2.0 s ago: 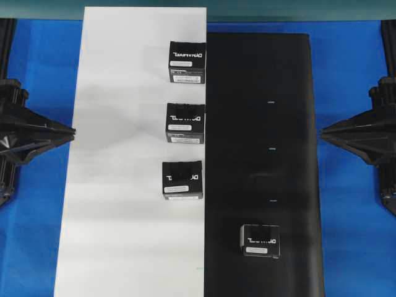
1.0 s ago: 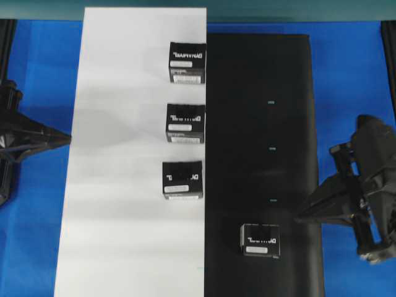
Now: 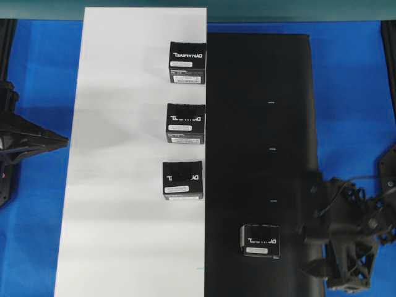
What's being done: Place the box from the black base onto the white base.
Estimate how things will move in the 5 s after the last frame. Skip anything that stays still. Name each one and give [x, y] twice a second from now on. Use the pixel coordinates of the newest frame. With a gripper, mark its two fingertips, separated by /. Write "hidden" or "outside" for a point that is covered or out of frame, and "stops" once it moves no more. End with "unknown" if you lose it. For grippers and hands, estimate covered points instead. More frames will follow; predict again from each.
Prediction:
small black Dynamixel box: [260, 241] [260, 241] [260, 241] [260, 241] [260, 241] [260, 240] [260, 239] [259, 232] [245, 236] [211, 244] hidden
robot's left gripper: [63, 145]/[63, 145] [64, 145]/[64, 145] [62, 145]/[62, 145] [60, 144]/[60, 144] [61, 144]/[61, 144] [60, 144]/[60, 144] [61, 144]/[61, 145] [60, 145]/[60, 145] [60, 145]/[60, 145] [58, 144]/[58, 144] [54, 151]/[54, 151]
robot's right gripper: [302, 275]/[297, 224] [292, 264]/[290, 216] [286, 265]/[287, 216] [282, 267]/[282, 218] [272, 267]/[272, 218] [258, 266]/[258, 218] [257, 259]/[257, 224] [258, 253]/[258, 223] [247, 257]/[249, 224] [208, 266]/[212, 231] [186, 266]/[189, 231]

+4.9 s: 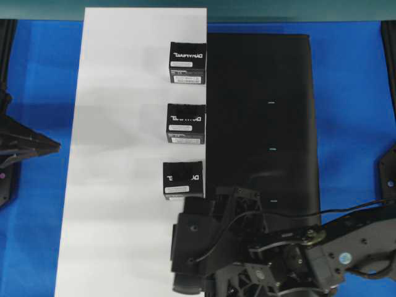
robot's left gripper: [53, 149]/[53, 149] [44, 150]/[44, 150] [44, 150]/[44, 150] [43, 149]/[43, 149] [43, 149]/[43, 149] [35, 146]/[35, 147] [36, 146]/[36, 146] [38, 145]/[38, 145] [40, 145]/[40, 145] stops
robot's right gripper: [189, 265]/[192, 230] [178, 272]/[180, 238] [177, 271]/[179, 237] [177, 280]/[181, 224] [179, 277]/[183, 219] [192, 262]/[193, 195] [230, 205]/[231, 142] [257, 197]/[256, 136] [279, 197]/[276, 137] [305, 191]/[301, 133] [326, 185]/[319, 126]

